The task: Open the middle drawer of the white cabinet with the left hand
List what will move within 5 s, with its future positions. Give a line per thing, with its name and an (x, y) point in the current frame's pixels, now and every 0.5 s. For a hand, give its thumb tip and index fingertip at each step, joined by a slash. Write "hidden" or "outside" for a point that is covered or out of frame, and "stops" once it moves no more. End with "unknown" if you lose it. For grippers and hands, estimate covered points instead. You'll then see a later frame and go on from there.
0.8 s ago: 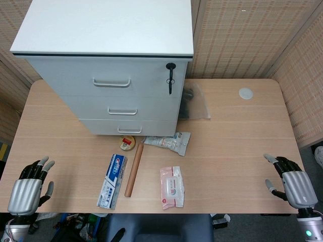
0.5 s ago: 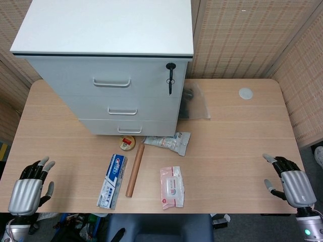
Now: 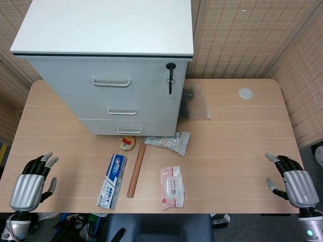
white middle drawer: (123, 108) (123, 108) (123, 108) (123, 108) (123, 108) (123, 109) (122, 111) (121, 115) (120, 118) (119, 120) (118, 123)
left robot hand: (55, 178)/(58, 158) (74, 155)/(80, 135) (94, 139)/(103, 121) (107, 130)/(116, 112) (112, 127)/(120, 111) (111, 127)/(120, 112) (109, 133)/(118, 118) (106, 138)/(116, 124) (103, 144)/(113, 131) (99, 150)/(110, 136) (95, 154)/(107, 141)

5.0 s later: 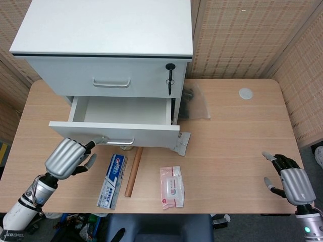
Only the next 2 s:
left robot hand: (95, 154)/(107, 141) (93, 159)/(104, 146) (91, 163)/(103, 149) (85, 166)/(93, 157) (47, 173)/(50, 171)

